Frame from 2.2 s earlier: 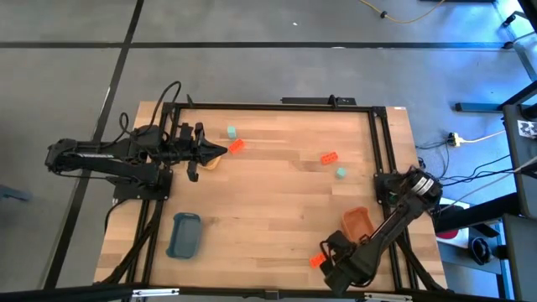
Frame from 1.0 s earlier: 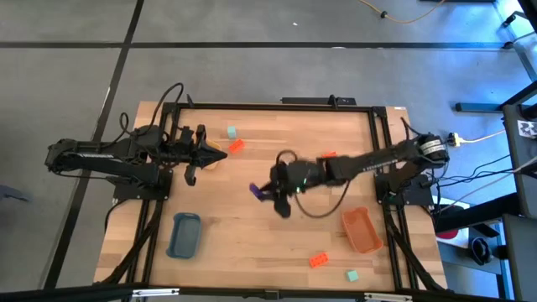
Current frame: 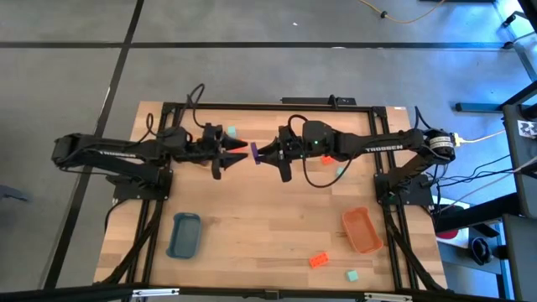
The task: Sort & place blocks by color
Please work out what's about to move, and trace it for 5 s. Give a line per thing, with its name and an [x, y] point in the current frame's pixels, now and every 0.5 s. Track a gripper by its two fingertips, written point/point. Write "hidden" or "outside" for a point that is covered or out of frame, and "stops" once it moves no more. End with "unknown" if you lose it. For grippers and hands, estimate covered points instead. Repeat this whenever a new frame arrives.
purple block: [255, 154] [255, 154] [255, 154] [248, 153] [231, 150] [214, 147] [208, 148] [208, 148] [208, 148] [203, 147] [197, 146]
robot's left gripper: [248, 144]/[248, 154] [261, 143]/[262, 153] [260, 144]/[261, 152] [260, 146]/[261, 151] [245, 142]/[246, 147] [219, 137]/[220, 142] [215, 142]/[215, 147] [215, 142]/[215, 147] [215, 141]/[215, 146] [215, 128]/[218, 131] [202, 133]/[206, 136]
robot's right gripper: [256, 158]/[256, 153] [256, 159]/[256, 154] [256, 159]/[256, 154] [256, 160]/[256, 155] [268, 160]/[269, 145] [292, 155]/[294, 140] [296, 161]/[295, 144] [296, 162]/[295, 145] [296, 162]/[295, 145] [296, 162]/[295, 146] [295, 160]/[295, 160]

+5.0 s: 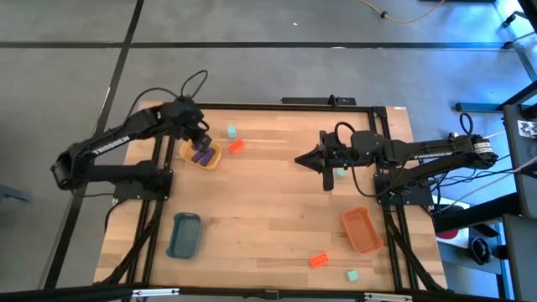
purple block: [197, 146] [195, 154] stops
robot's left gripper: [202, 133]/[206, 136] [199, 140]/[203, 143] [200, 147]/[204, 150] [199, 149]/[204, 152] [202, 145]/[209, 149] [216, 125]/[217, 132] [219, 138]/[218, 148] [220, 145]/[217, 155] stops

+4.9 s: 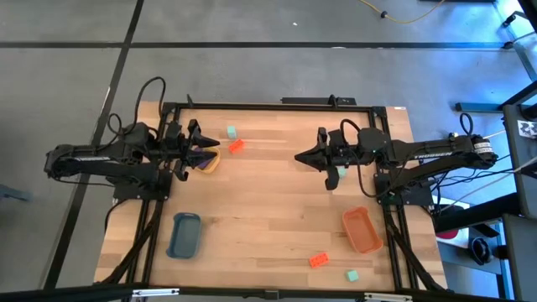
teal cube: [341, 172] [341, 172] [341, 172] [341, 172] hidden hidden hidden [294, 165] [292, 159] stops
robot's right gripper: [295, 158]/[295, 157] [295, 158]/[295, 157] [296, 150]/[296, 148] [340, 173]/[350, 162] [337, 181]/[345, 169] [336, 181]/[342, 171] [342, 179]/[345, 173] [300, 181]/[302, 175] [286, 160]/[287, 153] stops

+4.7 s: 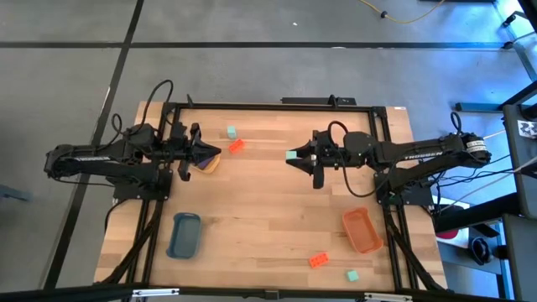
teal cube: [291, 155] [291, 155] [299, 167] [335, 209] hidden hidden hidden hidden hidden [360, 226] [360, 226]
robot's right gripper: [286, 160]/[287, 154] [286, 161]/[287, 154] [293, 171]/[293, 165] [336, 215]/[338, 209] [366, 237]/[370, 232] [357, 230]/[362, 227] [355, 229]/[364, 223] [359, 227]/[367, 218] [309, 190]/[314, 181] [298, 172]/[297, 159] [297, 172]/[297, 163]

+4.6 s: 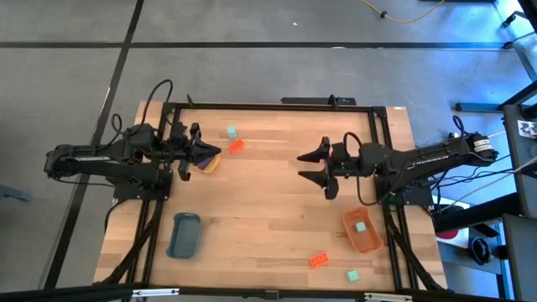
robot's left gripper: [221, 150]/[221, 150] [221, 150]/[221, 150] [221, 149]/[221, 149] [225, 143]/[226, 151] [227, 125]/[233, 132] [225, 123]/[235, 124] [227, 124]/[237, 124] [227, 128]/[237, 127] [226, 127]/[236, 126] [225, 128]/[236, 127] [227, 133]/[237, 133]
robot's right gripper: [298, 173]/[297, 159] [297, 170]/[297, 166] [297, 171]/[297, 171] stops

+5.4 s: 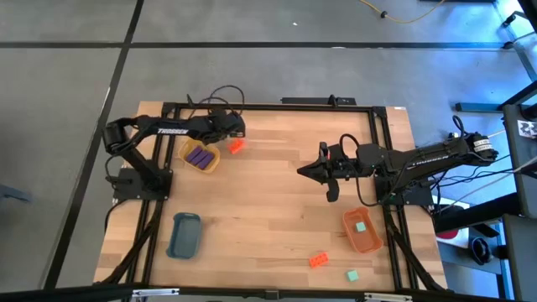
long teal block: hidden hidden hidden hidden [227, 134] hidden hidden hidden [222, 143] [224, 156] [224, 159]
robot's left gripper: [222, 128]/[232, 128] [217, 134]/[227, 132] [217, 133]/[227, 131] [218, 129]/[227, 126] [220, 134]/[229, 131] [221, 134]/[229, 132] [220, 118]/[226, 116] [231, 94]/[233, 97] [222, 146]/[221, 152] [225, 155]/[223, 162] [225, 159]/[224, 165]

